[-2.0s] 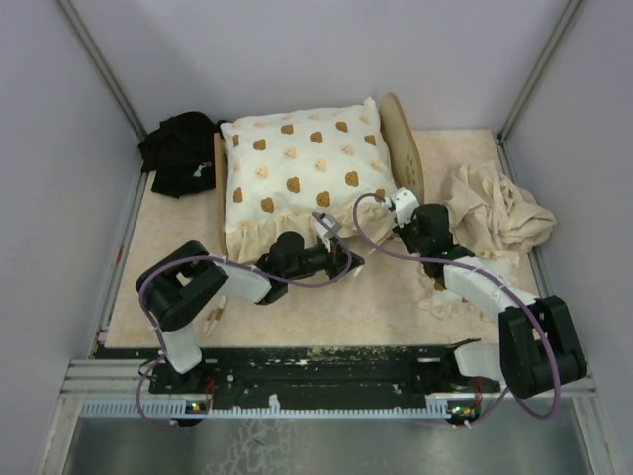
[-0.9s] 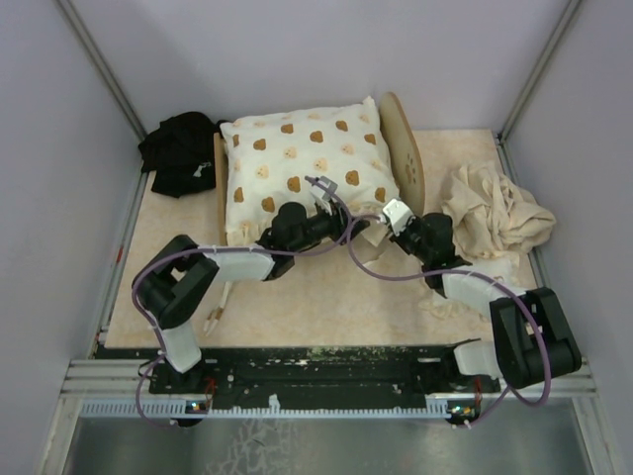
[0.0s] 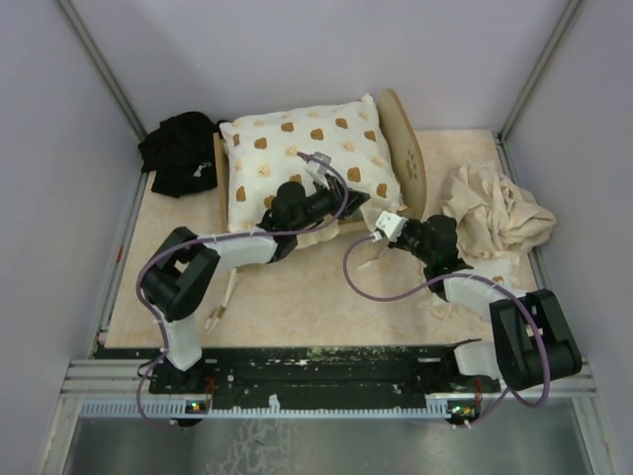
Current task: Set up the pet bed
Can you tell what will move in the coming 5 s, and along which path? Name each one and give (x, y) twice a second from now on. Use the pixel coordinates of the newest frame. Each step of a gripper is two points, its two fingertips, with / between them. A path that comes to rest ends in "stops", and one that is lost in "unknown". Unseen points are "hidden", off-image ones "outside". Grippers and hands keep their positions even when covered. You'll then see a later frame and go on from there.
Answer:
robot's left gripper: (366, 193)/(367, 194) (345, 220)/(351, 223) (369, 226)/(375, 229) (371, 201)/(375, 203) (378, 185)/(382, 186) (379, 178)/(379, 178) (375, 188)/(375, 188) (368, 188)/(368, 188) (358, 190)/(358, 190) (354, 191)/(365, 191) (374, 193)/(382, 192)

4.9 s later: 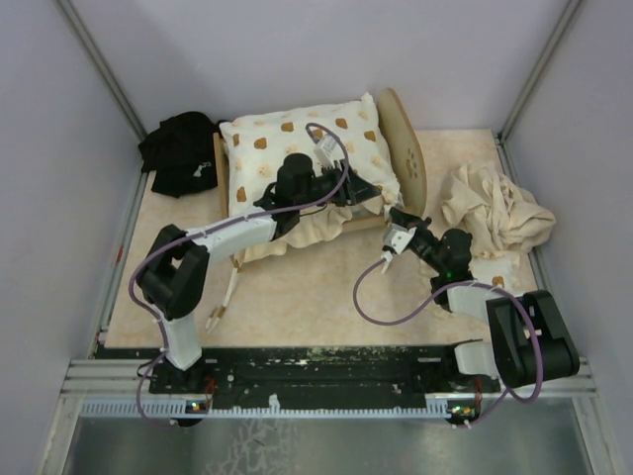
robot's left gripper: (372, 191)/(379, 190) (377, 202)/(384, 199) (382, 199)/(386, 195) (386, 198)/(391, 195) (389, 198)/(389, 198) (387, 195)/(387, 195) (387, 192)/(387, 192) (388, 189)/(388, 189) (392, 174)/(392, 174) (403, 135)/(403, 135) (392, 128)/(392, 128)
robot's right gripper: (389, 209)/(389, 208) (389, 209)/(389, 208) (389, 209)/(389, 209) (389, 209)/(389, 208) (389, 209)/(389, 208) (392, 211)/(397, 206) (391, 234)/(400, 234) (383, 247)/(396, 248) (401, 243)/(402, 243) (423, 243)/(423, 244) (420, 240)/(421, 240)

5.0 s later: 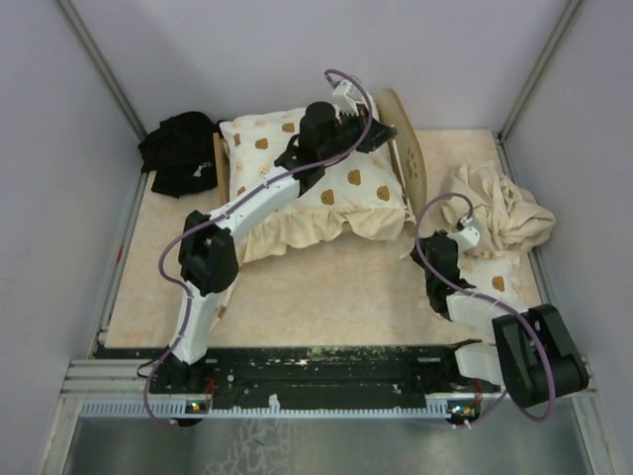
robot's left gripper: (393, 129)/(393, 129) (386, 146)/(386, 146) (419, 251)/(419, 251) (394, 272)/(403, 283) (350, 246)/(365, 255) (307, 240)/(322, 243) (281, 232)/(298, 233) (255, 227)/(273, 224) (239, 224)/(256, 219) (228, 224)/(245, 218) (222, 218)/(237, 212)
robot's right gripper: (420, 241)/(421, 241) (419, 241)/(424, 245) (432, 227)/(448, 237) (410, 222)/(430, 227) (399, 243)/(413, 247) (388, 247)/(399, 250) (399, 242)/(403, 244) (389, 241)/(399, 245) (387, 254)/(395, 257) (409, 260)/(409, 261) (391, 262)/(399, 264)

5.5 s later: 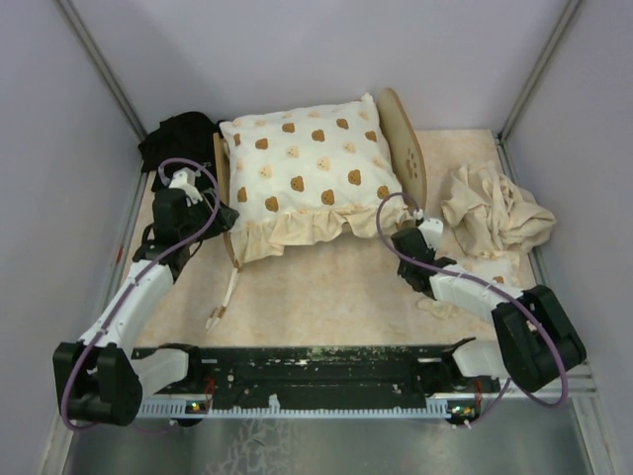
robot's left gripper: (222, 218)/(237, 213) (219, 217)/(235, 211) (219, 219)/(234, 213) (220, 210)/(235, 207) (260, 212)/(273, 213) (255, 221)/(269, 219) (242, 226)/(257, 224) (241, 226)/(256, 225) (254, 240)/(269, 239) (263, 241)/(268, 240) (257, 253)/(257, 253)
robot's right gripper: (412, 266)/(412, 266) (426, 267)/(427, 268) (436, 268)/(436, 268) (405, 234)/(420, 239) (396, 212)/(409, 216) (408, 214)/(412, 216) (422, 230)/(430, 232) (405, 230)/(420, 233) (359, 226)/(378, 227) (352, 228)/(370, 228) (381, 237)/(382, 237)

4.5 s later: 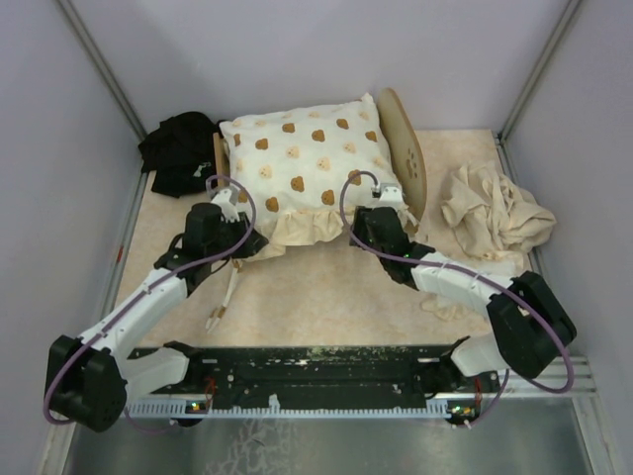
bear-print ruffled mattress: (311, 176) (311, 177) (312, 177) (312, 177) (313, 179) (313, 180) (314, 181) (314, 182) (315, 183) (324, 191) (335, 193)
wooden pet bed frame: (322, 171) (322, 171) (322, 171) (322, 171) (322, 171) (322, 171) (322, 171) (322, 171) (324, 173) (334, 183) (345, 186)
robot's left gripper: (264, 241)/(267, 240) (256, 254)/(256, 254) (254, 248)/(267, 247) (271, 249)/(284, 247) (273, 261)/(273, 261) (266, 260)/(266, 260) (259, 265)/(274, 263) (217, 208)/(243, 206) (202, 210)/(226, 206) (226, 214)/(241, 214) (252, 214)/(263, 214)
robot's right gripper: (353, 228)/(370, 228) (382, 238)/(383, 238) (386, 236)/(387, 236) (385, 238)/(386, 238) (392, 238)/(392, 238) (397, 239)/(398, 240) (396, 244)/(407, 245) (415, 178)/(444, 181) (415, 178)/(428, 178) (433, 197)/(437, 197) (449, 199)/(460, 200)

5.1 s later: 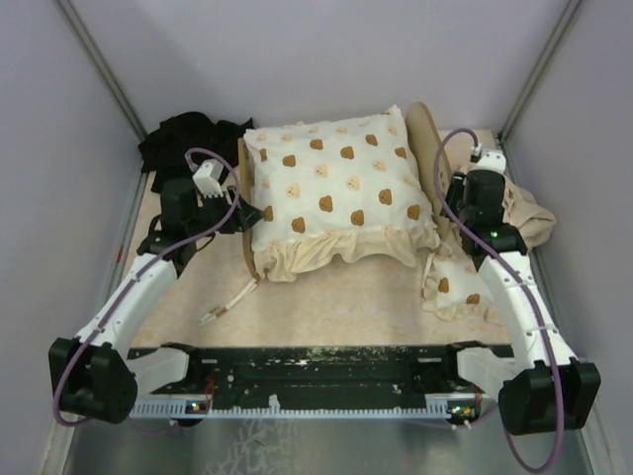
bear-print ruffled mattress: (338, 194) (338, 194) (338, 194) (338, 194) (339, 192) (339, 190) (341, 188) (343, 185) (345, 183) stops
robot's left gripper: (248, 213)/(263, 213) (228, 222)/(246, 220) (225, 240)/(238, 234) (228, 251)/(241, 245) (227, 252)/(238, 248) (234, 244)/(243, 245) (263, 250)/(273, 255) (270, 253)/(280, 257) (274, 246)/(285, 250) (273, 269)/(282, 272) (269, 267)/(279, 270)
robot's right gripper: (449, 199)/(465, 202) (408, 205)/(427, 205) (305, 247)/(321, 238) (269, 261)/(285, 255) (274, 260)/(275, 259) (273, 234)/(273, 234) (289, 211)/(289, 211) (299, 197)/(300, 197) (301, 196)/(301, 196) (304, 195)/(304, 195) (306, 194)/(307, 194)

